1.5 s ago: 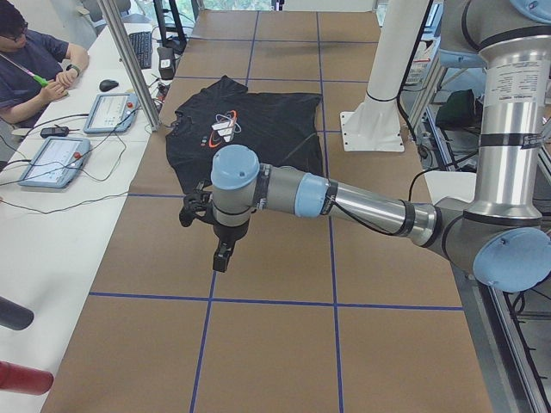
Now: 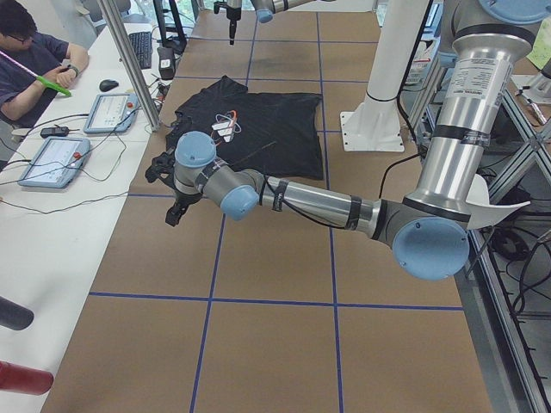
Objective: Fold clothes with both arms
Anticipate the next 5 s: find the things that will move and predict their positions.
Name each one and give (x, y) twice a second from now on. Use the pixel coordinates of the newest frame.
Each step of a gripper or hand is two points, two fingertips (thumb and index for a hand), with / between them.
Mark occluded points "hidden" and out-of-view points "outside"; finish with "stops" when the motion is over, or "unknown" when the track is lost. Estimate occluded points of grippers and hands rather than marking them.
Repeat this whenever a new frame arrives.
robot's right gripper: (232, 45)/(232, 38) (222, 66)/(224, 59) (223, 75)/(223, 68) (224, 78)/(224, 74) (224, 79)/(225, 75) (223, 78)/(224, 77) (222, 76)/(222, 76) (214, 79)/(214, 78) (207, 87)/(207, 87) (208, 98)/(208, 98) (211, 104)/(211, 104)

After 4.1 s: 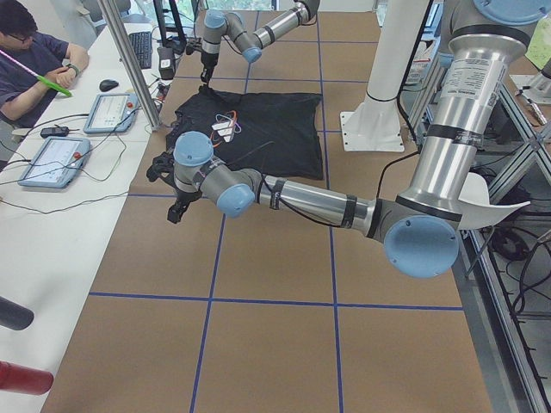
hand on the left: (63, 68)/(69, 72) (62, 71)/(68, 75) (61, 73)/(66, 79) (62, 77)/(68, 83) (63, 81)/(70, 87) (64, 84)/(71, 91) stops
robot's left gripper: (178, 218)/(194, 196) (178, 218)/(194, 196) (178, 218)/(194, 196) (180, 212)/(197, 191) (184, 192)/(197, 172) (174, 190)/(183, 170) (174, 192)/(181, 173) (175, 194)/(181, 177) (174, 194)/(180, 179) (176, 193)/(181, 181) (180, 196)/(185, 185)
robot's right gripper: (206, 89)/(206, 89) (209, 101)/(209, 101) (211, 105)/(211, 104) (208, 106)/(213, 99) (212, 92)/(216, 81) (228, 67)/(229, 57) (236, 56)/(236, 47) stops

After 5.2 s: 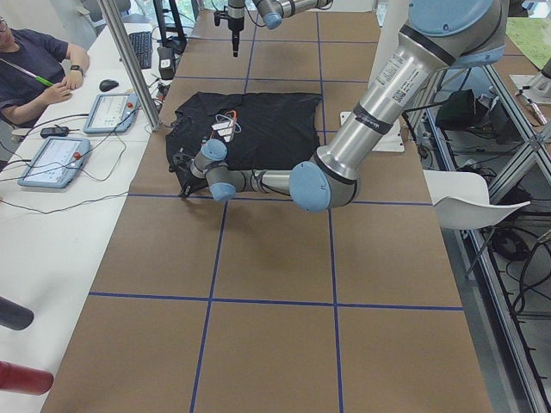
robot's left gripper: (181, 196)/(185, 186) (182, 194)/(185, 187) (182, 192)/(184, 189) (183, 187)/(183, 187) (183, 172)/(183, 171) (195, 145)/(195, 145) (208, 132)/(208, 132) (210, 131)/(210, 131) (210, 133)/(211, 119) (224, 143)/(227, 125) (244, 158)/(248, 139)
robot's right gripper: (235, 57)/(236, 48) (235, 57)/(236, 48) (235, 58)/(236, 49) (235, 58)/(236, 49) (235, 58)/(236, 49) (235, 58)/(236, 49) (235, 58)/(236, 49) (235, 58)/(236, 49) (235, 58)/(236, 49) (242, 60)/(244, 51) (269, 65)/(271, 57)

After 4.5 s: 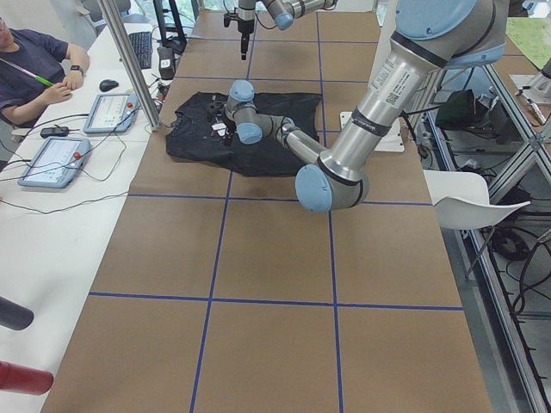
robot's left gripper: (226, 144)/(229, 126) (246, 159)/(250, 140) (280, 168)/(283, 149) (304, 177)/(307, 157) (314, 179)/(315, 160) (315, 179)/(317, 165) (316, 180)/(317, 167) (317, 176)/(318, 169) (318, 176)/(318, 170) (319, 172)/(319, 171) (321, 170)/(321, 169)
robot's right gripper: (244, 60)/(246, 52) (271, 66)/(273, 57) (296, 71)/(296, 64) (302, 76)/(303, 68) stops

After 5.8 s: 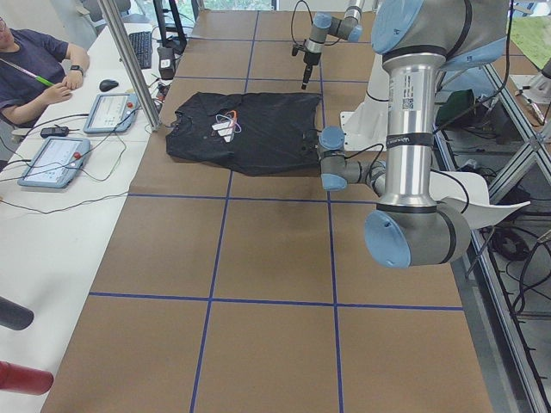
black printed T-shirt: (245, 132) (245, 132) (245, 132) (245, 132) (245, 132) (245, 132) (245, 132) (247, 131) (253, 129) (262, 129) (274, 128)
robot's left gripper: (321, 164)/(322, 163) (321, 162)/(321, 162) (320, 161)/(321, 160) (320, 161)/(320, 161) (320, 161)/(320, 161) (320, 161)/(320, 161) (320, 160)/(320, 160) (320, 160)/(320, 159) (327, 151)/(327, 151) (344, 140)/(344, 140) (357, 138)/(357, 138)
robot's right gripper: (303, 89)/(305, 83) (309, 94)/(311, 89) (316, 96)/(318, 91) (320, 97)/(321, 93) (321, 96)/(322, 95) (322, 96)/(322, 94) (323, 97)/(323, 95) (323, 95)/(323, 95) (327, 88)/(327, 88) (345, 74)/(345, 74) (356, 60)/(356, 60)

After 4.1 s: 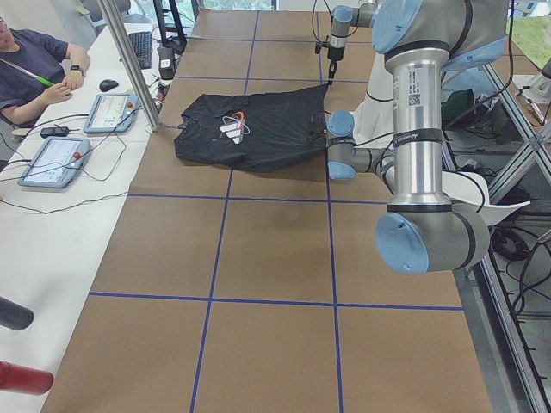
black printed T-shirt: (254, 129) (265, 129) (277, 128) (277, 128) (267, 128) (260, 128) (257, 128) (255, 128) stops
robot's left gripper: (331, 148)/(331, 147) (348, 139)/(348, 139) (356, 138)/(356, 137) (323, 132)/(323, 132) (287, 121)/(287, 121) (264, 113)/(264, 113) (244, 121)/(244, 120) (229, 131)/(229, 130) (218, 139)/(218, 139) (209, 150)/(209, 150) (208, 153)/(208, 153)
robot's right gripper: (329, 85)/(329, 85) (352, 69)/(352, 69) (352, 59)/(352, 59) (326, 62)/(326, 62) (303, 59)/(303, 59) (288, 54)/(288, 54) (271, 61)/(271, 61) (255, 64)/(255, 64) (248, 69)/(248, 69) (244, 77)/(244, 77) (242, 81)/(242, 81)

